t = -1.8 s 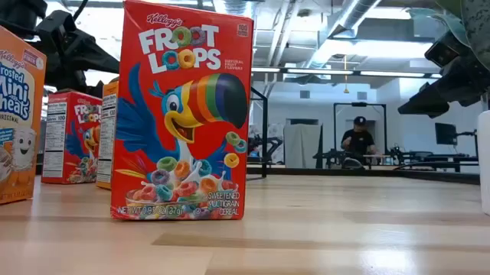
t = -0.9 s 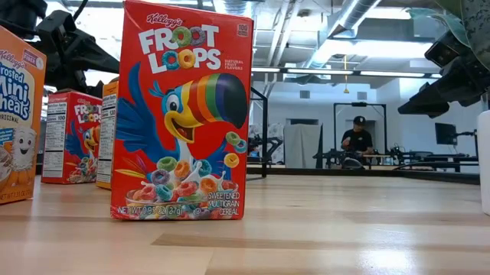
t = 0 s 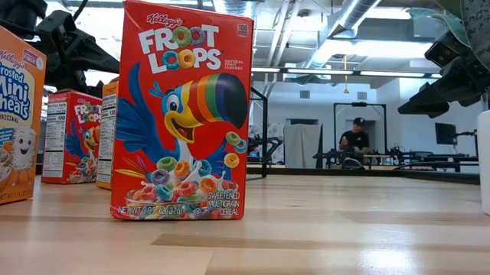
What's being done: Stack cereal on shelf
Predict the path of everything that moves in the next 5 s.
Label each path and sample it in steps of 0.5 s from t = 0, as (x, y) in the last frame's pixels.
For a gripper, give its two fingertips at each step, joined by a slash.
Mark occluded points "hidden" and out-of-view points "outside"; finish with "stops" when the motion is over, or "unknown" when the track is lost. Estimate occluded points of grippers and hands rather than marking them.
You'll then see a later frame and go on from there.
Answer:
robot's left gripper: (136, 79)/(132, 54) (137, 79)/(134, 55) (136, 81)/(135, 53) (140, 60)/(139, 30) outside outside outside (86, 18)/(103, 3) (94, 26)/(112, 16) (79, 42)/(104, 38) (69, 77)/(94, 75)
robot's right gripper: (414, 101)/(400, 111) (414, 101)/(400, 111) (403, 108)/(395, 115) (401, 106)/(393, 112) (399, 106)/(392, 112) (388, 26)/(381, 52) outside/(394, 9) (400, 15)/(389, 45) (393, 42)/(385, 70) (393, 44)/(385, 76) (393, 44)/(385, 76)

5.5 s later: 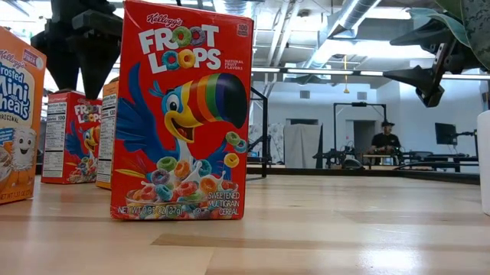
red Froot Loops box: (74, 137) (74, 137) (77, 137) (88, 114) (100, 91) hidden hidden hidden hidden hidden hidden
robot's left gripper: (77, 81)/(101, 77) (75, 87)/(92, 85) (78, 88)/(97, 86) (80, 88)/(92, 86) (96, 52)/(104, 47) (153, 32)/(154, 26) (183, 42)/(184, 38) (189, 69)/(186, 67) (214, 78)/(208, 76) (222, 81)/(214, 80) (225, 86)/(217, 86)
robot's right gripper: (393, 44)/(385, 75) (393, 45)/(385, 76) (393, 45)/(385, 77) (393, 48)/(386, 79) (393, 49)/(386, 81) (393, 49)/(386, 81) (391, 51)/(385, 82) (386, 57)/(384, 86) stops

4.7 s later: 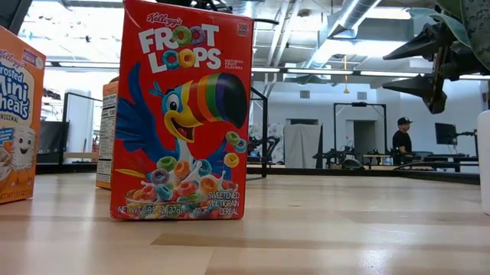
robot's left gripper: (225, 86)/(217, 86) (224, 89)/(216, 88) (222, 90)/(214, 90) (217, 94)/(208, 94) (220, 94)/(211, 94) (220, 94)/(209, 94) (222, 90)/(210, 91) (213, 27)/(207, 15) outside outside outside

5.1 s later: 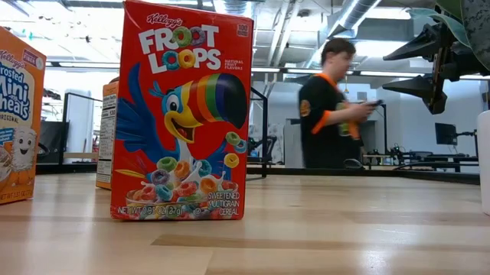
robot's left gripper: outside outside outside outside outside outside (84, 21)/(89, 15) (150, 37)/(151, 35) (171, 57)/(165, 57) (173, 83)/(165, 83) (178, 85)/(170, 85)

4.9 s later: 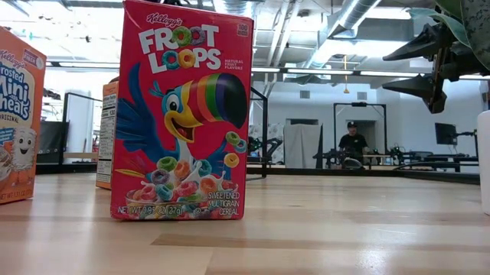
robot's left gripper: (175, 85)/(167, 85) (181, 84)/(173, 85) (181, 92)/(173, 93) (181, 92)/(174, 92) (186, 91)/(175, 91) (194, 76)/(183, 76) (193, 36)/(185, 32) outside outside outside outside

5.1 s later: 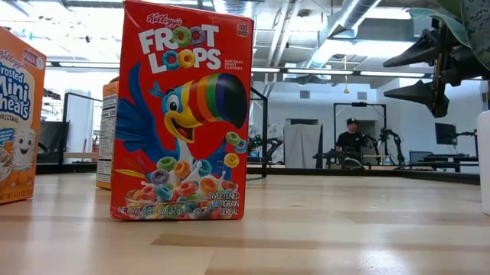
orange cereal box: (126, 134) (126, 134) (126, 134) (126, 134) (126, 134) (126, 134) (127, 134) (129, 133) (131, 121) (130, 98) (129, 82)
robot's left gripper: outside (108, 5)/outside (145, 43)/(159, 31) (155, 53)/(175, 41) (150, 68)/(170, 57) (140, 76)/(159, 69) (141, 77)/(155, 72) (143, 78)/(152, 74) (146, 69)/(151, 65) (144, 51)/(149, 46) (127, 44)/(133, 42)

